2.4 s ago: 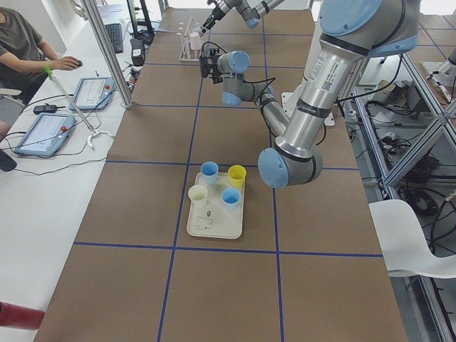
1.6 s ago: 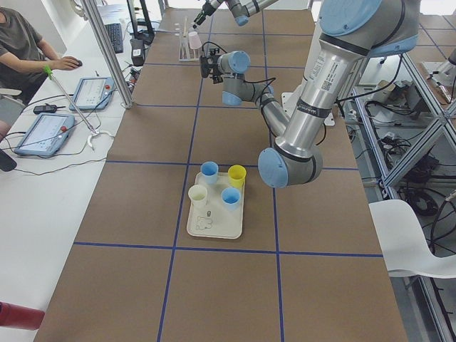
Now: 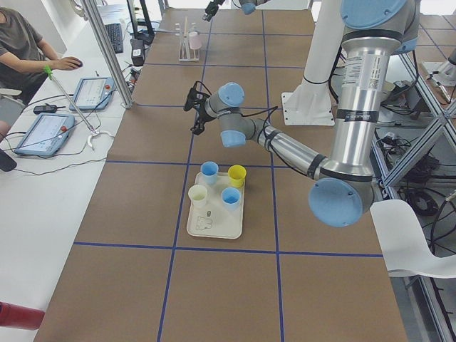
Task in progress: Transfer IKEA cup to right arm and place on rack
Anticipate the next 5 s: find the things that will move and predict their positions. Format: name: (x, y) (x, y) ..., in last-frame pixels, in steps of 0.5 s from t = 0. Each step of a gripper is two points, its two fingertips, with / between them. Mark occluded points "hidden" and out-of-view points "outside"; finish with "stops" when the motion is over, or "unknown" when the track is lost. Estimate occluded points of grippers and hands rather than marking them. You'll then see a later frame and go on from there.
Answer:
cream cup: (198, 196) (198, 196) (198, 196) (198, 196) (198, 196) (198, 196) (188, 180) (175, 151) (188, 116) (201, 81) (214, 46)
robot's left gripper: (192, 129)/(198, 111) (187, 176)/(197, 160) (190, 206)/(199, 190) (191, 208)/(198, 194) (193, 208)/(198, 197) (199, 202)/(199, 201) (186, 195)/(186, 194) (175, 152)/(176, 151) (191, 101)/(191, 100) (209, 64)/(209, 64) (218, 54)/(218, 53)
robot's right gripper: (205, 20)/(208, 22) (206, 22)/(210, 24) (207, 23)/(211, 24) (207, 22)/(211, 24) (207, 22)/(211, 24) (207, 22)/(211, 24) (206, 23)/(211, 26) (203, 23)/(211, 30) (204, 27)/(214, 35) (205, 31)/(217, 42) (208, 31)/(220, 44)

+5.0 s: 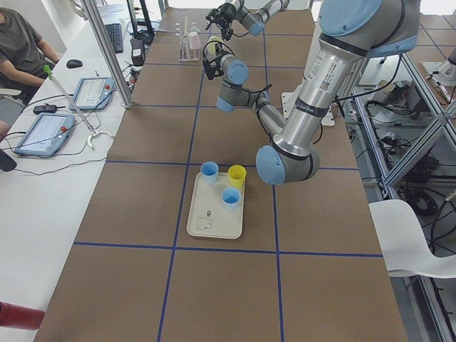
cream cup: (214, 46) (214, 43) (215, 40) (215, 37) (215, 37) (215, 37) (211, 34) (208, 32) (200, 22) (193, 12) (192, 14)
robot's left gripper: (218, 54)/(218, 53) (217, 48)/(217, 48) (218, 47)/(218, 47) (218, 46)/(218, 45) (218, 46)/(218, 46) (218, 48)/(217, 44) (217, 55)/(212, 39) (211, 59)/(207, 43) (210, 61)/(206, 45) stops
robot's right gripper: (208, 31)/(220, 44) (209, 33)/(221, 46) (207, 32)/(220, 45) (207, 32)/(220, 45) (208, 32)/(220, 45) (209, 34)/(218, 43) (210, 33)/(217, 43) (205, 28)/(208, 34) (195, 15)/(197, 16) (192, 8)/(194, 5) (193, 11)/(195, 7)

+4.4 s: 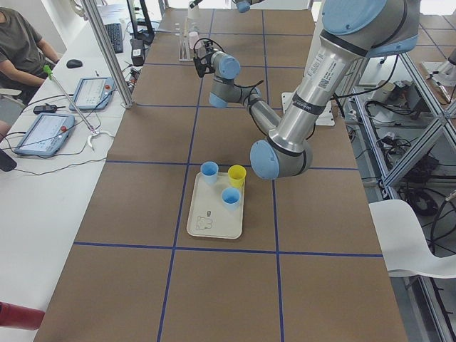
cream cup: (193, 12) (193, 14) (192, 16) (192, 17) (192, 20) (192, 22) (193, 24) (194, 26) stops
robot's left gripper: (210, 62)/(206, 46) (210, 63)/(205, 47) (210, 63)/(205, 47) (210, 63)/(205, 47) (210, 62)/(205, 47) (210, 62)/(205, 47) (209, 62)/(205, 46) (208, 70)/(205, 54) (200, 101)/(201, 85) (201, 139)/(207, 126) (210, 174)/(218, 162)
robot's right gripper: (192, 8)/(194, 5) (193, 11)/(195, 7) (192, 12)/(194, 8) (191, 14)/(193, 10) (191, 16)/(193, 12) (190, 19)/(192, 15) (190, 19)/(192, 14) (192, 17)/(194, 13) (202, 16)/(204, 14) (207, 20)/(209, 20) (210, 22)/(212, 23)

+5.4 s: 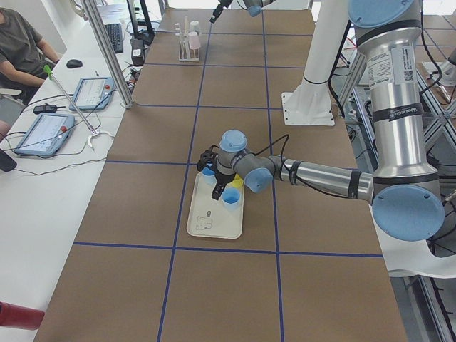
light blue cup: (231, 199) (231, 199) (231, 199) (221, 188) (208, 172) (195, 156) (200, 111) (207, 66) (208, 50) (209, 40) (211, 37)
robot's left gripper: (216, 198)/(224, 185) (225, 206)/(232, 192) (229, 211)/(233, 200) (230, 205)/(231, 205) (211, 200)/(211, 200) (196, 166)/(196, 165) (202, 111)/(202, 111) (210, 74)/(210, 73) (210, 55)/(210, 54) (212, 48)/(212, 47) (214, 45)/(214, 44)
robot's right gripper: (212, 23)/(213, 23) (212, 23)/(214, 23) (212, 23)/(214, 24) (212, 23)/(214, 24) (212, 24)/(214, 25) (210, 26)/(214, 29) (209, 29)/(215, 36) (209, 27)/(218, 38) stops

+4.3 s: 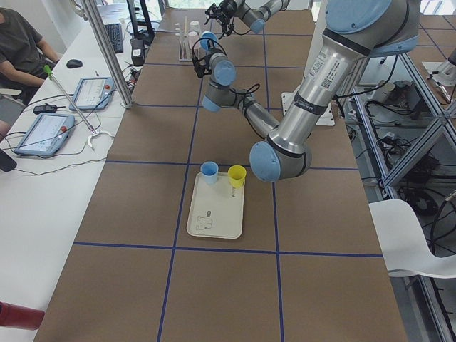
light blue cup: (208, 41) (210, 39) (212, 36) (214, 35) (215, 34) (209, 35) (204, 36) (193, 33) (176, 26) stops
robot's left gripper: (211, 50)/(211, 49) (213, 46)/(213, 45) (215, 44)/(215, 43) (217, 42)/(217, 42) (217, 42)/(217, 41) (219, 49)/(215, 35) (214, 51)/(210, 36) (213, 56)/(209, 40) (212, 60)/(209, 45) stops
robot's right gripper: (207, 26)/(220, 39) (207, 25)/(220, 39) (207, 26)/(220, 40) (208, 27)/(221, 41) (208, 28)/(220, 40) (209, 29)/(219, 39) (206, 31)/(212, 41) (190, 27)/(193, 30) (171, 23)/(175, 21) (168, 22)/(171, 19) (173, 25)/(176, 21)

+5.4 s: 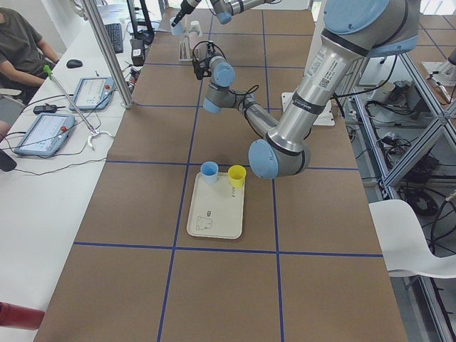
light blue cup: (177, 26) (177, 28) (177, 32) (178, 38) stops
robot's left gripper: (213, 62)/(209, 46) (213, 61)/(209, 46) (212, 61)/(209, 46) (205, 70)/(203, 55) (194, 108)/(196, 92) (190, 148)/(195, 134) (198, 182)/(203, 168) (220, 184)/(224, 169) (232, 183)/(235, 170) (234, 185)/(236, 175) (235, 181)/(235, 180)
robot's right gripper: (174, 26)/(178, 22) (174, 27)/(177, 23) (175, 30)/(180, 23) (174, 30)/(179, 24) (185, 24)/(188, 20) (196, 21)/(200, 19) (198, 23)/(202, 21) (200, 24)/(205, 24) stops

